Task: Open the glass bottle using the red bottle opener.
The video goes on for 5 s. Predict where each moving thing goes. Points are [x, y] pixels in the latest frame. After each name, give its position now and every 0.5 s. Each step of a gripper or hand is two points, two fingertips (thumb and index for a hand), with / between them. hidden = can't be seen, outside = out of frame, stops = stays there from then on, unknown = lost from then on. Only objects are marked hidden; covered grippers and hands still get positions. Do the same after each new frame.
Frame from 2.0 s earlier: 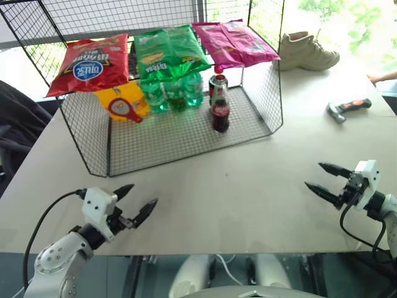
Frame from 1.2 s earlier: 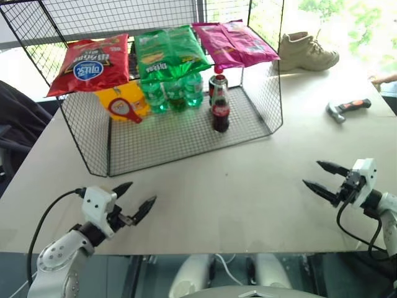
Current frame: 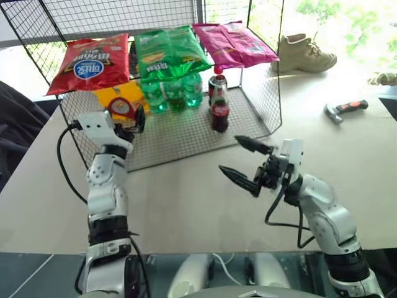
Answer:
red bottle opener: [125, 110] [125, 110] [125, 110] [130, 110] [131, 109] [128, 111] [126, 112] [124, 111] [121, 107] [115, 101] [150, 110]
left gripper: [108, 107]/[141, 105] [114, 107]/[146, 106] [120, 101]/[130, 99] [122, 100]/[129, 99] [122, 99]/[125, 97] [127, 100]/[131, 98] [129, 104]/[133, 102] [124, 105]/[128, 103] [119, 102]/[122, 101] [113, 94]/[116, 92] [149, 107]/[153, 105]
right gripper: [234, 137]/[218, 165] [241, 127]/[220, 153] [239, 128]/[218, 155] [238, 129]/[217, 155] [237, 130]/[216, 156] [237, 129]/[216, 155] [237, 130]/[216, 156] [237, 131]/[216, 157] [236, 130]/[215, 156] [236, 129]/[215, 155] [234, 135]/[215, 159]
human hand: [378, 84]/[368, 82] [379, 80]/[368, 79] [393, 84]/[387, 82] [381, 85]/[375, 81] [370, 84]/[363, 76] outside outside outside outside outside outside

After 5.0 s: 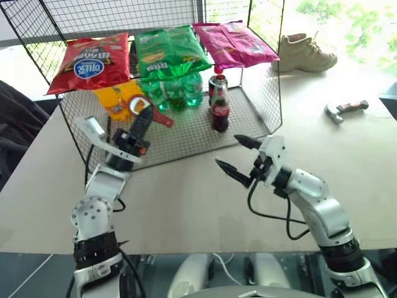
red bottle opener: [150, 110] [190, 132] [202, 144] [209, 149] [230, 143] [252, 126] [248, 122] [250, 128] [251, 129] [305, 92] [301, 92]
glass cola bottle: [220, 107] [216, 107] [215, 107] [215, 107] [216, 107] [217, 107] [216, 107] [215, 107] [215, 107] [218, 116] [224, 129]
red bottle cap: [220, 78] [216, 77] [215, 77] [215, 77] [216, 77] [217, 77] [215, 76] [215, 76] [215, 76] [215, 85] [225, 102]
left gripper: [149, 107]/[153, 105] [194, 127]/[198, 127] [206, 139]/[210, 140] [210, 143]/[213, 144] [201, 134]/[210, 139] [194, 117]/[212, 128] [202, 105]/[222, 119] [209, 97]/[230, 109] [210, 97]/[229, 107] [213, 106]/[233, 121] [220, 118]/[239, 136]
right gripper: [234, 135]/[215, 159] [208, 158]/[198, 176] [195, 162]/[190, 176] [201, 168]/[200, 171] [222, 158]/[221, 161] [244, 136]/[241, 139] [243, 130]/[240, 132] [246, 135]/[243, 137] [247, 136]/[244, 138] [300, 101]/[295, 104] [296, 101]/[290, 103]
human hand: outside [392, 117]/[382, 106] [393, 118]/[381, 103] [389, 111]/[378, 98] [393, 115]/[383, 103] [390, 112]/[383, 102] [385, 106]/[375, 91] [393, 114]/[388, 104] outside outside outside

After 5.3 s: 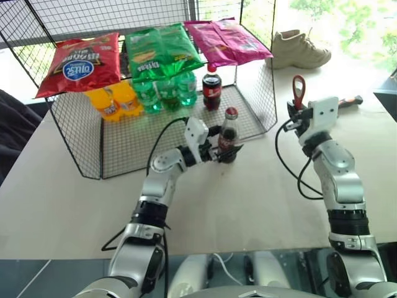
red bottle opener: [298, 92] [295, 94] [293, 94] [292, 94] [290, 94] [289, 94] [288, 94] [287, 95] [270, 101] [243, 109] [242, 113]
left gripper: [224, 126]/[243, 145] [225, 117]/[244, 136] [225, 109]/[246, 130] [225, 106]/[245, 129] [225, 112]/[245, 135] [225, 112]/[246, 134] [224, 114]/[243, 129] [224, 114]/[241, 126] [226, 114]/[242, 125] stops
right gripper: [293, 101]/[288, 103] [290, 101]/[285, 104] [288, 102]/[283, 104] [287, 102]/[281, 104] [285, 101]/[280, 104] [284, 101]/[279, 104] [283, 102]/[277, 104] [282, 103]/[276, 105] [268, 106]/[263, 109] [246, 110]/[241, 115] [246, 109]/[243, 117]

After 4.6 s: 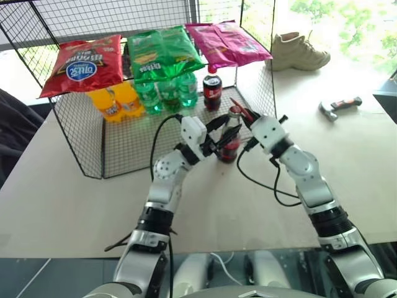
left gripper: [230, 114]/[242, 124] [228, 116]/[241, 126] [226, 117]/[240, 126] [228, 116]/[241, 126] [230, 116]/[243, 125] [232, 115]/[246, 125] [229, 119]/[252, 137] [228, 114]/[253, 132] [228, 112]/[253, 130] [230, 114]/[251, 127] [231, 115]/[250, 126]
right gripper: [245, 108]/[241, 115] [246, 109]/[243, 118] [244, 107]/[243, 116] [245, 103]/[244, 110] [246, 99]/[245, 106] [249, 101]/[247, 107] [245, 101]/[243, 107] stops

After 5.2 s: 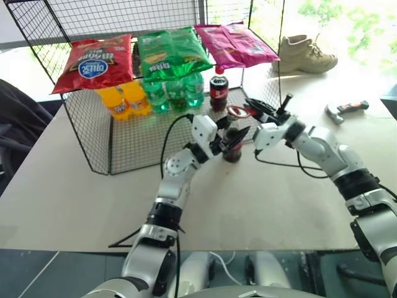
red bottle opener: [242, 112] [243, 110] [245, 109] [251, 101] [270, 82] [279, 85] [274, 109] [273, 112] [273, 113] [277, 121] [281, 134]
red bottle cap: [233, 110] [235, 110] [237, 110] [241, 108] hidden hidden hidden [291, 218] [294, 215] stops
left gripper: [231, 115]/[250, 126] [231, 115]/[251, 125] [233, 115]/[252, 125] [236, 113]/[252, 123] [236, 111]/[251, 121] [231, 112]/[247, 122] [231, 112]/[248, 124] [227, 114]/[250, 133] [221, 126]/[241, 149] [202, 134]/[223, 155] [169, 132]/[194, 150]
right gripper: [246, 99]/[244, 105] [246, 95]/[245, 102] [249, 92]/[248, 98] [257, 80]/[256, 86] [280, 65]/[277, 70] [283, 84]/[278, 91] [271, 115]/[266, 118] [271, 118]/[266, 120] [271, 119]/[266, 121] [279, 127]/[272, 131] [296, 139]/[283, 149]

